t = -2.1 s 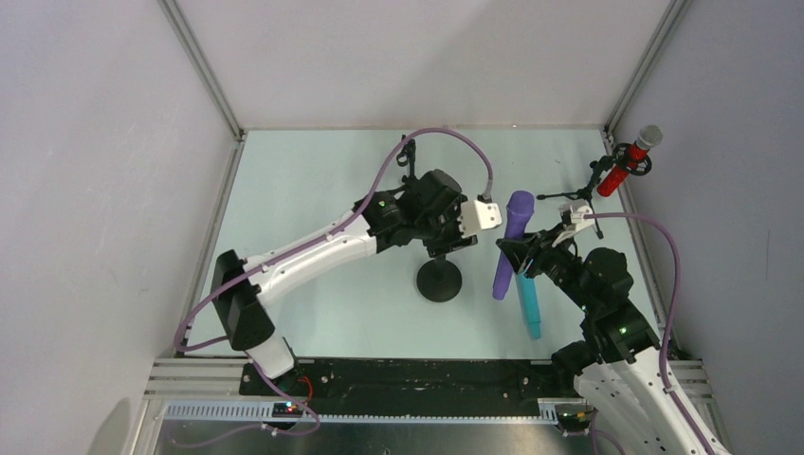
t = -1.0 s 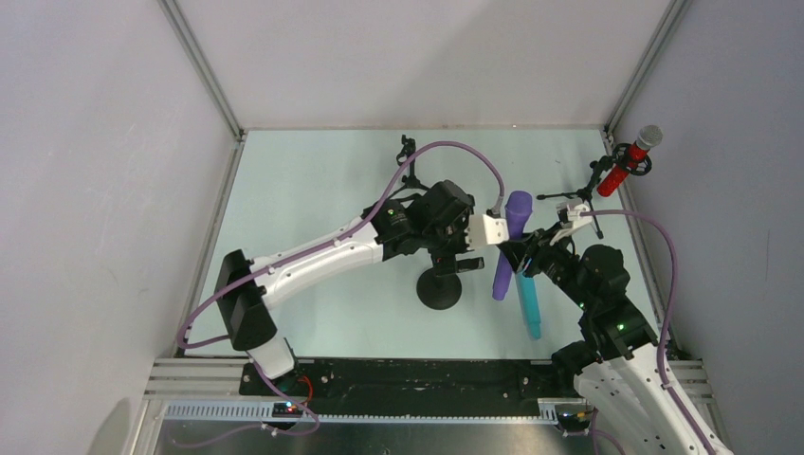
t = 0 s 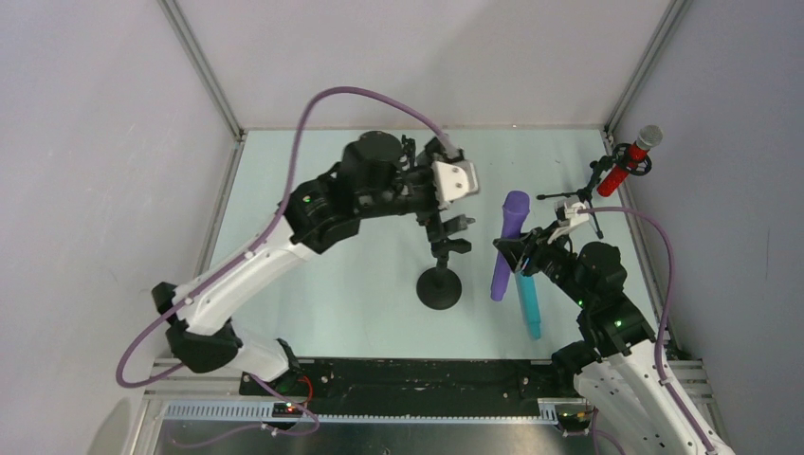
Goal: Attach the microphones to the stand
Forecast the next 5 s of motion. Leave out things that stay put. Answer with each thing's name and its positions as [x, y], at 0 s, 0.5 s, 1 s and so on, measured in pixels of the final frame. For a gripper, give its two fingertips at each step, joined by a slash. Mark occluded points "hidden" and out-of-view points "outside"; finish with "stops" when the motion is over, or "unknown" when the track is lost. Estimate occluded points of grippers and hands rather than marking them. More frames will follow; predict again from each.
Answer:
purple microphone: [509, 243] [508, 243] [507, 242] [505, 239] [501, 229] [502, 223] [501, 219] [497, 216] [488, 214] [476, 215] [475, 214]
robot's left gripper: [463, 169]/[475, 219] [429, 181]/[447, 217] [406, 193]/[429, 212] [408, 205]/[427, 229] [423, 211]/[427, 250] [436, 221]/[432, 259] [445, 220]/[442, 256] [450, 229]/[447, 260] [451, 242]/[450, 249] stops
robot's right gripper: [496, 239]/[507, 235] [494, 239]/[506, 235] [494, 239]/[505, 235] [491, 235]/[502, 231] [490, 225]/[501, 221] [490, 221]/[500, 215] [485, 222]/[495, 212] [482, 219]/[491, 208] [473, 217]/[482, 206] [456, 217]/[465, 206] [455, 215]/[465, 204]

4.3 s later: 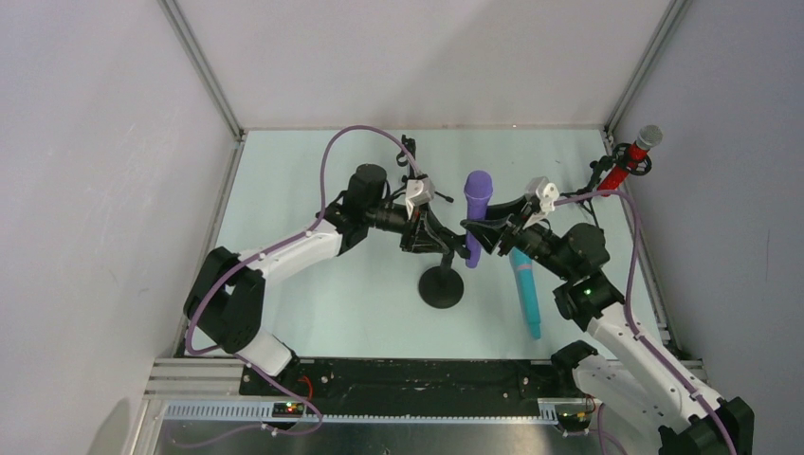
purple microphone: [476, 215] [475, 214] [474, 213] [474, 212] [475, 211] [466, 208] [452, 204] stops
robot's left gripper: [451, 241]/[450, 250] [451, 239]/[451, 249] [451, 238]/[451, 248] [451, 237]/[451, 247] [449, 224]/[452, 252] [442, 215]/[449, 246] [404, 191]/[425, 224] [375, 205]/[402, 235] [366, 240]/[394, 257] [387, 252]/[414, 268] [428, 247]/[451, 268]
robot's right gripper: [463, 218]/[472, 208] [455, 215]/[464, 205] [459, 215]/[468, 205] [461, 213]/[471, 204] [461, 212]/[471, 203] [460, 212]/[470, 203] [452, 221]/[473, 201] [451, 227]/[475, 203] [456, 235]/[481, 211] [462, 243]/[488, 222] [468, 242]/[496, 224]

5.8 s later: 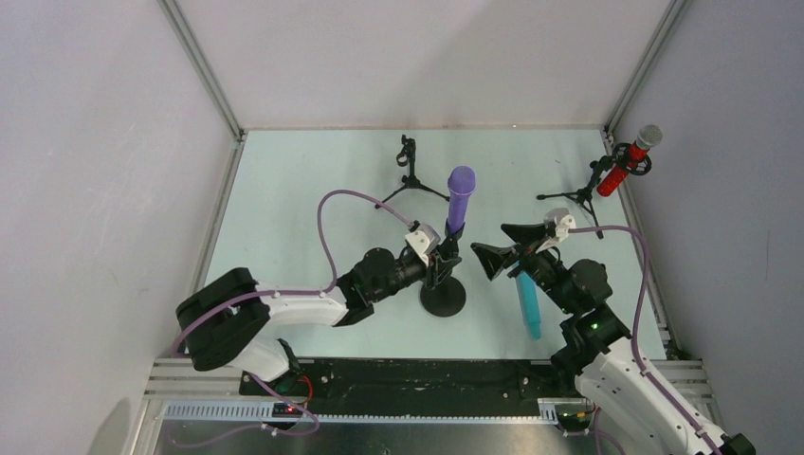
purple microphone: [459, 196] [454, 198] [441, 194] [433, 191] [425, 188] [426, 190] [423, 184] [417, 179] [412, 171] [404, 162] [363, 135]
black round-base microphone stand: [445, 280] [441, 280] [437, 273] [437, 272] [436, 272] [435, 273] [429, 266] [423, 261] [414, 255] [410, 252] [388, 227]
robot's left gripper: [456, 250]/[461, 257] [450, 251]/[455, 258] [445, 245]/[450, 253] [445, 247]/[450, 255] [442, 242]/[447, 251] [439, 244]/[444, 253] [435, 237]/[440, 246] [428, 233]/[433, 242] [419, 226]/[425, 234] [410, 218]/[417, 226] [381, 192]/[390, 199]
robot's right gripper: [473, 242]/[501, 225] [468, 268]/[490, 246] [444, 292]/[456, 264] [428, 283]/[440, 255] [424, 287]/[434, 262] [421, 287]/[434, 262] [419, 280]/[434, 253] [416, 276]/[434, 251] [408, 268]/[430, 244] [411, 273]/[434, 250] [426, 294]/[448, 271]

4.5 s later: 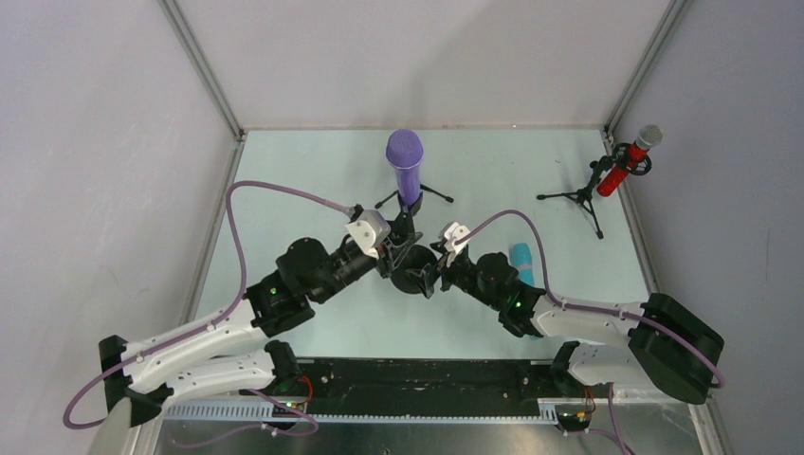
purple microphone: [406, 163] [365, 136] [356, 125] [348, 121] [322, 116] [286, 107] [283, 97] [288, 99] [277, 102] [269, 99] [270, 101]
black round-base microphone stand: [411, 253] [389, 228] [379, 224] [367, 226] [345, 229] [320, 220] [313, 207] [317, 201] stops
robot's left gripper: [414, 222]/[421, 230] [387, 197]/[395, 205] [378, 190]/[387, 197] [375, 187]/[384, 192] [353, 182]/[362, 185] [311, 171]/[320, 172] [303, 152]/[312, 153] [308, 154]/[317, 154] [304, 155]/[313, 155] [287, 150]/[324, 152] [272, 162]/[313, 163]
robot's right gripper: [408, 269]/[431, 245] [424, 292]/[446, 270] [425, 284]/[449, 260] [434, 277]/[459, 254] [442, 274]/[469, 255] [458, 265]/[486, 251] stops

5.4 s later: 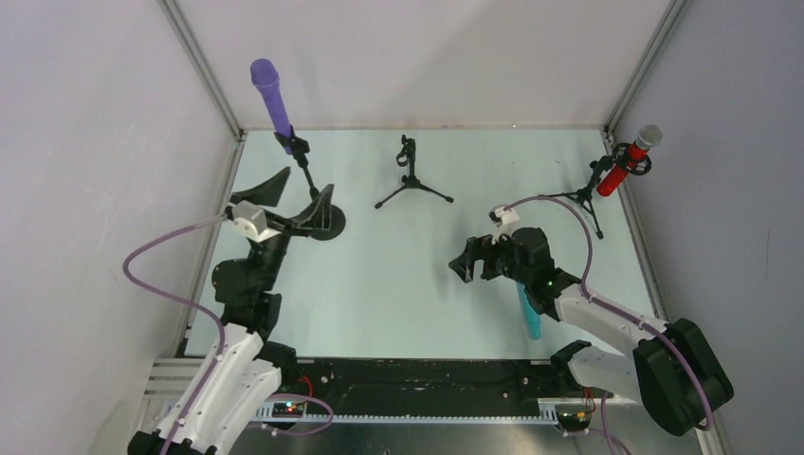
black tripod microphone stand: [411, 176] [411, 176] [411, 176] [411, 176] [411, 176] [410, 193] [416, 218] [411, 245] [418, 256] stops
robot's left gripper: [293, 167]/[332, 182] [355, 150]/[385, 170] [386, 135]/[419, 144] [395, 150]/[426, 159] [408, 154]/[418, 157] [405, 166]/[415, 170] [408, 191]/[419, 196] [399, 211]/[411, 217] [413, 225]/[424, 232] [401, 221]/[434, 241] [397, 216]/[431, 237]
robot's right gripper: [450, 262]/[477, 253] [455, 260]/[482, 253] [461, 259]/[488, 253] [463, 259]/[490, 254] [466, 258]/[492, 253] [467, 256]/[494, 251] [468, 254]/[496, 249] [470, 254]/[498, 251] stops

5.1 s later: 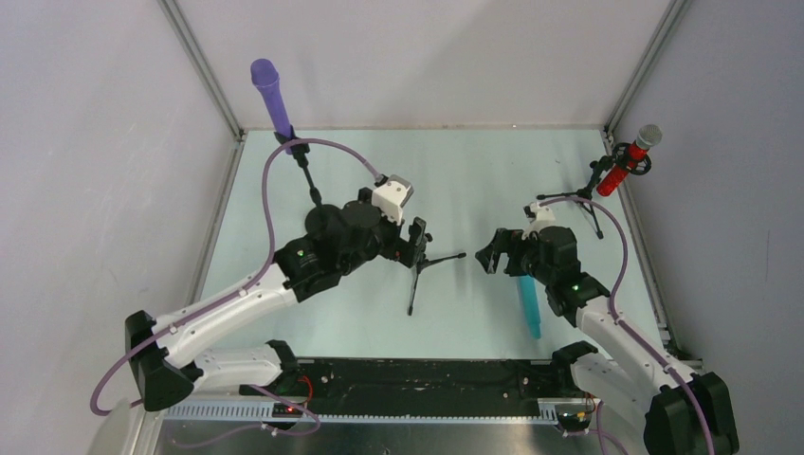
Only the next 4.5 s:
turquoise microphone: [526, 288] [526, 288] [526, 288] [525, 288] [520, 287] [514, 286] [504, 273] [494, 233] [483, 193] [455, 199]
robot's left gripper: [391, 219]/[426, 239] [363, 240]/[398, 255] [340, 255]/[373, 258] stops
robot's right gripper: [478, 253]/[507, 252] [493, 252]/[526, 255] [509, 261]/[542, 268] [508, 276]/[534, 280] [509, 278]/[525, 280] [507, 277]/[520, 278] [494, 264]/[507, 264] [483, 221]/[495, 220] [471, 188]/[480, 181] [439, 208]/[445, 190]

